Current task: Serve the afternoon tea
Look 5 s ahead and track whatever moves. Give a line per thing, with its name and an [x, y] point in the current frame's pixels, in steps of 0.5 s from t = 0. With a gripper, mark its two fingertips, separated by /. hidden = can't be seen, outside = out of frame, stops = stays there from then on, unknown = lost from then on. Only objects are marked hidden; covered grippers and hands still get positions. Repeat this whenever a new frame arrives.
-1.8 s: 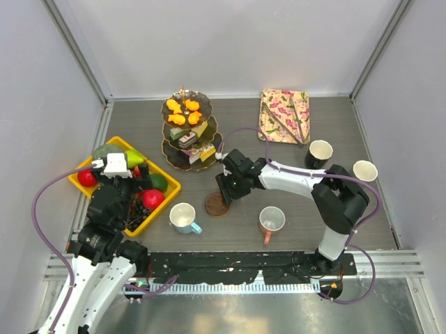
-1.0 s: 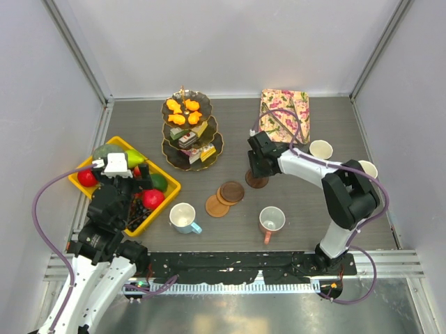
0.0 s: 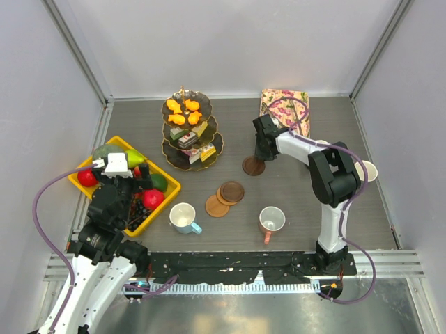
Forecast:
dark wooden coaster: [254, 166] hidden hidden hidden [248, 151] hidden hidden hidden [248, 151] stops
dark wooden coaster: [232, 191] [232, 191] [232, 191] [236, 189] [246, 184] [245, 181] [237, 177] [232, 175] stops
light wooden coaster: [228, 195] [228, 195] [228, 195] [228, 195] [228, 194] [228, 194] [227, 194] [226, 195] [226, 196] [242, 186] [258, 174]
robot's right gripper: [260, 159]/[264, 160] [254, 145]/[259, 146] [251, 156]/[259, 156] [239, 191]/[247, 189] [254, 179]/[259, 178] [254, 176]/[259, 175] [241, 169]/[245, 169] [236, 170]/[242, 170] [231, 194]/[239, 191] [256, 191]/[262, 191] [276, 164]/[282, 165]

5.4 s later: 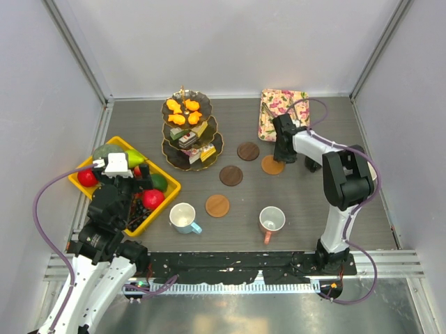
light wooden coaster: [217, 205] [217, 205] [218, 205] [230, 201] [248, 193] [256, 190] stops
robot's right gripper: [280, 161]/[287, 162] [240, 172]/[251, 169] [226, 205]/[235, 200] [252, 193]/[259, 191] [265, 187]/[271, 186] [263, 188]/[270, 187] [264, 193]/[270, 192] [262, 175]/[272, 173] [267, 203]/[276, 201] [263, 204]/[270, 202] [261, 200]/[269, 199]

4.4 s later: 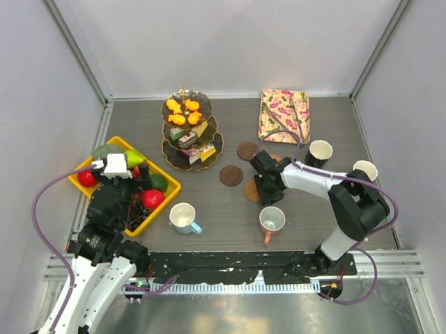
black mug: [318, 154] [318, 154] [318, 154] [318, 154] [318, 154] [318, 154] [300, 142] [257, 130] [249, 133] [249, 139] [249, 141]
robot's right gripper: [263, 204]/[271, 203] [261, 200]/[269, 199] [264, 195]/[273, 193] [296, 157]/[317, 161] [307, 164]/[325, 168] [313, 170]/[318, 171] [299, 158]/[303, 158] [259, 151]/[262, 149] [256, 149]/[260, 148] [254, 155]/[258, 154] [252, 156]/[258, 154]

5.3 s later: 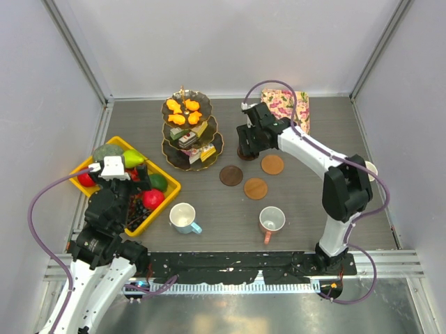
light blue mug: [184, 218] [184, 218] [184, 218] [186, 219] [188, 216] [200, 198] [224, 177] [232, 169] stops
robot's left gripper: [115, 165]/[145, 164] [118, 169]/[147, 166] [148, 204]/[170, 195] [168, 222]/[184, 214] [176, 219]/[176, 219] [188, 192]/[188, 192] [217, 169]/[217, 169] [223, 162]/[223, 162] [223, 160]/[223, 161] [224, 161]/[224, 161] [219, 154]/[231, 156]
robot's right gripper: [245, 152]/[260, 147] [245, 158]/[263, 151] [253, 173]/[271, 165] [255, 175]/[272, 167] [258, 173]/[276, 164] [269, 171]/[288, 163] [284, 172]/[306, 165] [289, 171]/[311, 166] [288, 172]/[310, 166] [288, 172]/[310, 166] [281, 179]/[303, 174]

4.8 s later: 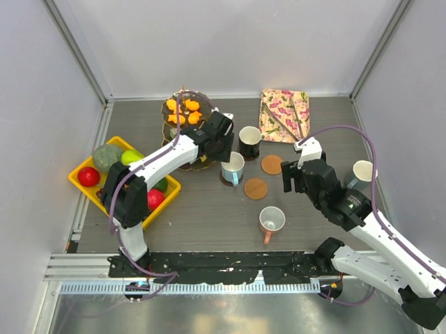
pink mug: [271, 221] [271, 221] [272, 219] [277, 205] [283, 162] [277, 155] stops
robot's left gripper: [221, 158]/[229, 159] [215, 139]/[238, 142] [168, 122]/[193, 122] [125, 147]/[153, 145] [110, 154]/[141, 151] [102, 154]/[134, 150] [102, 154]/[134, 150] [103, 154]/[134, 150] [102, 154]/[134, 150] [104, 154]/[136, 150] [107, 153]/[139, 151]
robot's right gripper: [285, 174]/[307, 169] [277, 195]/[297, 192] [277, 219]/[289, 217] [288, 201]/[289, 200] [294, 152]/[296, 152] [284, 151]/[286, 151] [285, 151]/[286, 150] [284, 152]/[285, 151] [279, 147]/[293, 141] [323, 127]/[349, 130] [346, 152]/[366, 159]

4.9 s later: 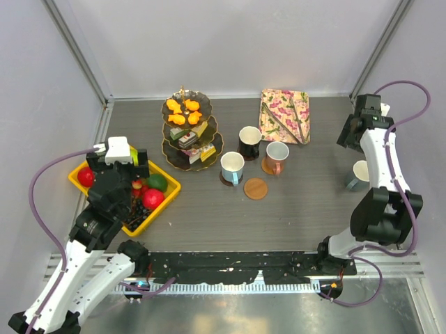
grey-green mug: [362, 175] [362, 175] [361, 175] [324, 178] [282, 190] [265, 184] [258, 181] stops
robot's left gripper: [107, 154]/[139, 152] [107, 153]/[139, 151] [107, 153]/[139, 151] [107, 153]/[139, 151] [107, 153]/[139, 151] [108, 153]/[140, 151] [108, 153]/[140, 151] [108, 153]/[140, 151] [100, 155]/[132, 150] [74, 167]/[107, 156] [79, 183]/[108, 170]
robot's right gripper: [347, 147]/[368, 155] [349, 161]/[366, 169] [353, 167]/[355, 168] [310, 170]/[312, 170] [268, 182]/[270, 183] [248, 176]/[250, 176] [247, 176]/[249, 176] [239, 171]/[253, 174] [266, 131]/[291, 137] [333, 143]/[362, 154] [351, 160]/[380, 172]

